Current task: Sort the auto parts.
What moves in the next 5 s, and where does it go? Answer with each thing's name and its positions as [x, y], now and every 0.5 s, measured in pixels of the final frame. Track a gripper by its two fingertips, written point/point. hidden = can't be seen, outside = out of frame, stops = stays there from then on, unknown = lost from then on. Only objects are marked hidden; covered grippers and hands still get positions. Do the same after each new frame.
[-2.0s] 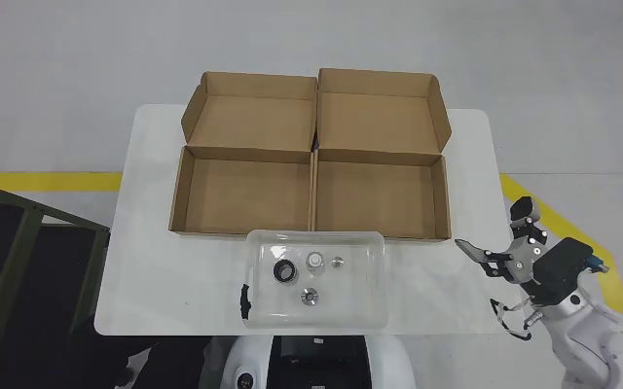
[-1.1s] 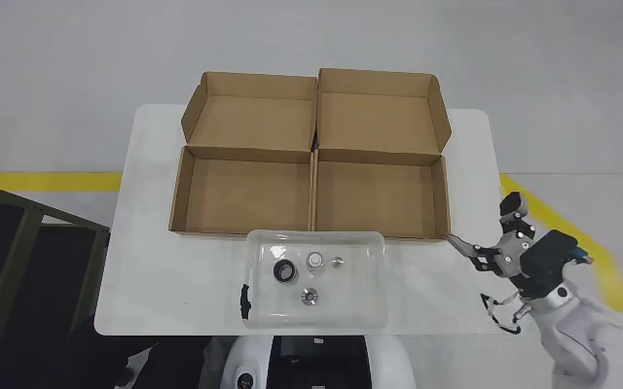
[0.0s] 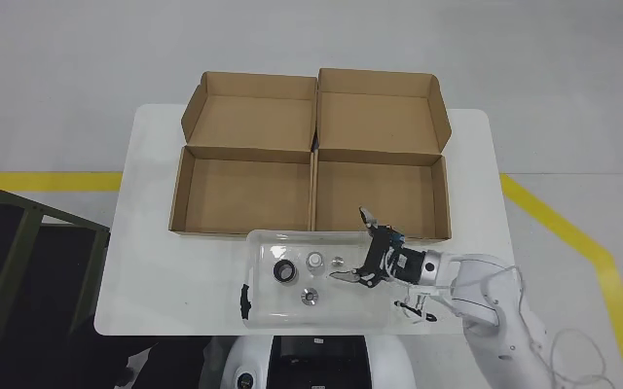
small glass bottle with silver cap: [337, 263] [337, 263] [337, 263] hidden hidden hidden hidden hidden hidden [325, 264] [318, 234]
robot's right gripper: [331, 278]/[356, 212] [328, 280]/[352, 213] [320, 301]/[330, 229] [325, 307]/[329, 237] [329, 303]/[333, 248] [334, 299]/[340, 241] [334, 286]/[338, 249] [331, 271]/[333, 258] [330, 273]/[331, 265] [322, 270]/[323, 260] [310, 239]/[314, 228]

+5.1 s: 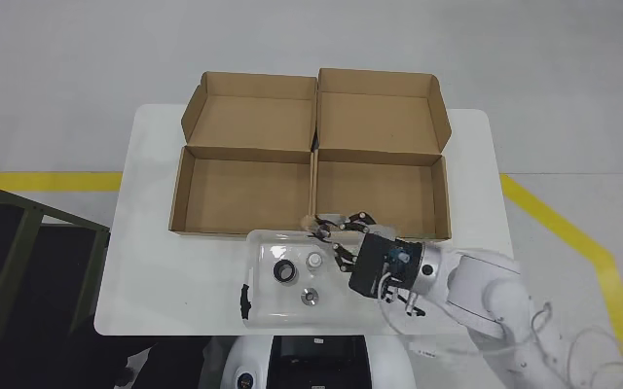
small glass bottle with silver cap: [316, 228] [325, 199] [324, 195] [312, 196] [324, 194] [336, 192] hidden hidden hidden hidden [336, 193]
robot's right gripper: [310, 232]/[314, 221] [322, 201]/[329, 188] [318, 204]/[324, 192] [308, 191]/[313, 181] [327, 192]/[331, 185] [329, 195]/[333, 189] [328, 193]/[331, 188] [326, 199]/[335, 185] [320, 200]/[338, 170] [315, 222]/[337, 171] [313, 291]/[326, 217]

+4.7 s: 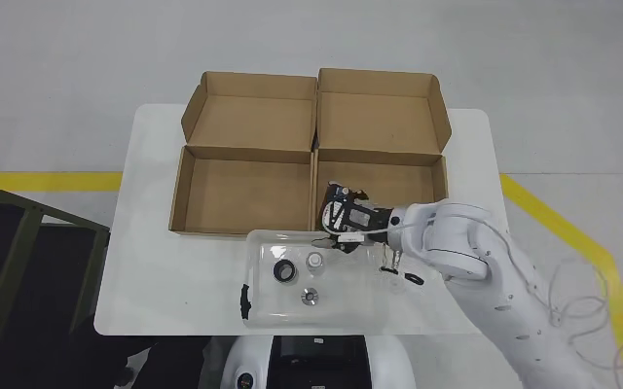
white spray bottle: [314, 262] [314, 262] [314, 262] [314, 262] [314, 262] [314, 262] [313, 251] [311, 240] [315, 221] [332, 196] [340, 187]
robot's right gripper: [313, 247]/[333, 186] [312, 313]/[321, 234] [311, 309]/[321, 238] [309, 303]/[315, 246] [311, 288]/[318, 247] [309, 276]/[315, 247] [309, 270]/[313, 251] [306, 261]/[312, 238] [301, 231]/[310, 204] [320, 210]/[333, 177] [333, 209]/[348, 171]

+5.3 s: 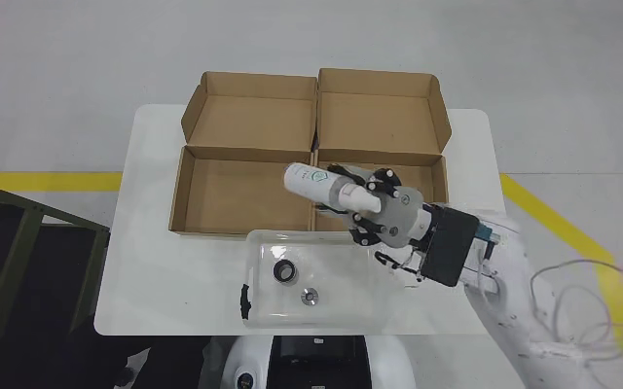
white spray bottle: [331, 188] [329, 189] [361, 177] [371, 177] [364, 183] [360, 187] [359, 189] stops
robot's right gripper: [318, 205]/[331, 170] [309, 204]/[320, 178] [354, 180]/[367, 162] [363, 180]/[375, 165] [355, 185]/[366, 172] [352, 189]/[363, 177] [342, 202]/[369, 172] [337, 206]/[374, 154] [307, 262]/[330, 189] [291, 309]/[298, 233] [302, 310]/[308, 241]

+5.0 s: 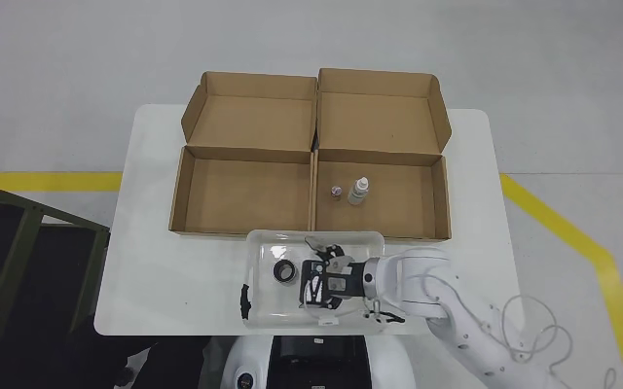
hollow metal cylinder: hidden [310, 297] hidden hidden hidden [298, 273] [294, 248] [295, 217] [305, 201] [315, 186] [294, 189]
robot's right gripper: [302, 310]/[308, 241] [316, 310]/[320, 254] [316, 310]/[318, 262] [308, 313]/[307, 272] [303, 301]/[303, 282] [301, 287]/[302, 267] [288, 262]/[290, 239] [283, 217]/[290, 192] [288, 193]/[299, 163] [308, 193]/[322, 158] [284, 201]/[293, 168]

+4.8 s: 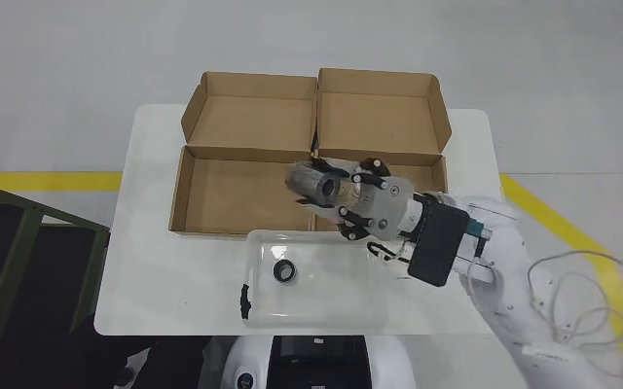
hollow metal cylinder: [312, 184] [272, 195] [248, 202] [234, 205] hidden hidden hidden hidden hidden hidden [241, 203]
robot's right gripper: [301, 198]/[313, 164] [259, 211]/[265, 182] [237, 214]/[240, 190] [225, 215]/[228, 196] [221, 216]/[224, 199] [229, 209]/[234, 194] [232, 210]/[236, 194] [224, 220]/[233, 181] [209, 226]/[216, 177] [228, 261]/[233, 193] [272, 305]/[274, 231]

